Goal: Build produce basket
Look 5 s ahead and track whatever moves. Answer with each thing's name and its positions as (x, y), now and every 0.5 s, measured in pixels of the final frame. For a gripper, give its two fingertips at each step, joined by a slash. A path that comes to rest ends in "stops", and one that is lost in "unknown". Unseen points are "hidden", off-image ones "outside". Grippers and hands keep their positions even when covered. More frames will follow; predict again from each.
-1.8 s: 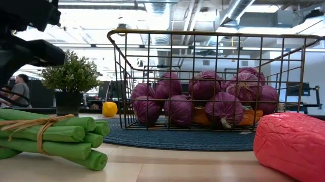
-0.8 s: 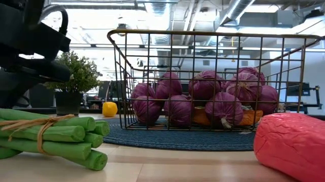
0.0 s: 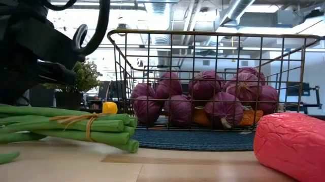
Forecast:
bundle of long green beans: (58, 128) (58, 96) (69, 78) (83, 57) (111, 23) hidden hidden (198, 15) (194, 31) (190, 40) (187, 46)
wire basket: (209, 81) (209, 81) (209, 81) (209, 81) (209, 81) (209, 81) (209, 81) (209, 81) (209, 81) (208, 81) (199, 79)
robot's left gripper: outside outside (68, 23)/(68, 23) outside outside outside outside outside outside (160, 33)/(160, 33) (141, 41)/(141, 41)

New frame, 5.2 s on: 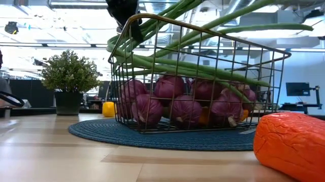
bundle of long green beans: (187, 48) (188, 55) (186, 64) (185, 71) stops
wire basket: (194, 78) (192, 78) (187, 77) (184, 77) stops
robot's left gripper: (141, 41)/(141, 41) (144, 54)/(144, 54) (148, 76)/(148, 76) (153, 71)/(151, 70) (149, 32)/(148, 31) (111, 25)/(110, 23) (106, 25)/(106, 24) (108, 24)/(109, 23) stops
robot's right gripper: outside outside outside outside outside outside outside outside outside outside (293, 15)/(298, 22)

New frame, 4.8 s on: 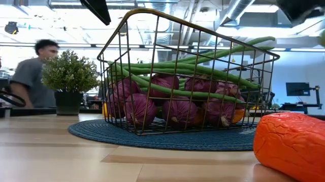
corn in green husk: (323, 38) (242, 8) (208, 55) (207, 71) (206, 74) stops
robot's left gripper: (108, 24)/(109, 22) (108, 25)/(109, 22) (108, 25)/(108, 22) (107, 25)/(108, 22) (107, 25)/(108, 22) (109, 34)/(110, 34) (92, 83)/(93, 84) (98, 69)/(98, 67) (102, 49)/(98, 45) (97, 46)/(91, 40) (94, 44)/(89, 38)
robot's right gripper: outside (228, 7)/(231, 15) (194, 57)/(197, 61) (195, 76)/(198, 79) (191, 66)/(201, 76) (194, 9)/(201, 22) outside outside outside outside outside

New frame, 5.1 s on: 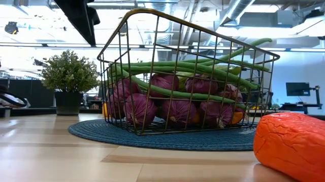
bundle of long green beans: (185, 74) (185, 74) (185, 74) (185, 74) (185, 74) (185, 74) (192, 74) stops
wire basket: (184, 77) (184, 77) (184, 77) (184, 77) (184, 77) (184, 77) (193, 77) stops
yellow bell pepper: hidden hidden hidden hidden (189, 28) (191, 59) (194, 70) (191, 75) (189, 78) stops
robot's left gripper: (94, 44)/(89, 38) (93, 44)/(90, 38) (94, 44)/(90, 38) (94, 44)/(90, 38) (95, 44)/(90, 37) (94, 45)/(89, 39) (95, 45)/(90, 39) (95, 44)/(90, 39) (104, 45)/(102, 43) (108, 59)/(110, 60) (109, 61)/(111, 62)
robot's right gripper: outside outside outside outside (202, 23)/(202, 23) (206, 61)/(206, 61) (213, 69)/(213, 69) (213, 68)/(216, 69) (198, 45)/(207, 53) outside outside/(200, 2)

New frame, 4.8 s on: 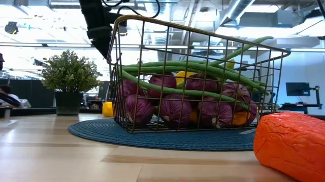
robot's left gripper: (110, 59)/(110, 61) (105, 67)/(111, 68) (99, 92)/(113, 95) (102, 100)/(116, 101) (105, 99)/(113, 100) (125, 84)/(118, 84) (121, 85)/(108, 86) (115, 94)/(101, 95) (116, 100)/(101, 102) (118, 104)/(102, 106) (116, 108)/(101, 110)
robot's right gripper: outside (196, 1)/(199, 7) (197, 3)/(199, 9) (195, 3)/(198, 9) (193, 2)/(196, 8) (192, 1)/(195, 8) outside/(191, 6) outside/(189, 5) outside/(186, 3) outside/(185, 2) outside/(185, 0)

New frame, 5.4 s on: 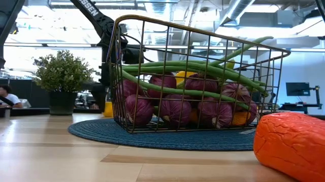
yellow bell pepper: (110, 109) (123, 84) (136, 59) (138, 25) (137, 3) (152, 21) (145, 56) (146, 67) (148, 74) (152, 83) (152, 83)
robot's left gripper: (116, 108)/(103, 112) (116, 105)/(111, 106) (137, 60)/(134, 61) (141, 28)/(137, 25) (142, 2)/outside (157, 24)/(151, 19) (150, 58)/(144, 56) (148, 71)/(141, 68) (154, 70)/(143, 66) (161, 60)/(154, 62) (149, 70)/(147, 68)
robot's right gripper: outside outside/(185, 0) outside/(189, 3) (189, 3)/(195, 10) (192, 9)/(197, 15) (192, 11)/(198, 16) (192, 10)/(197, 16) (192, 10)/(197, 16) (191, 10)/(197, 16) (192, 10)/(197, 16) (194, 6)/(200, 12)

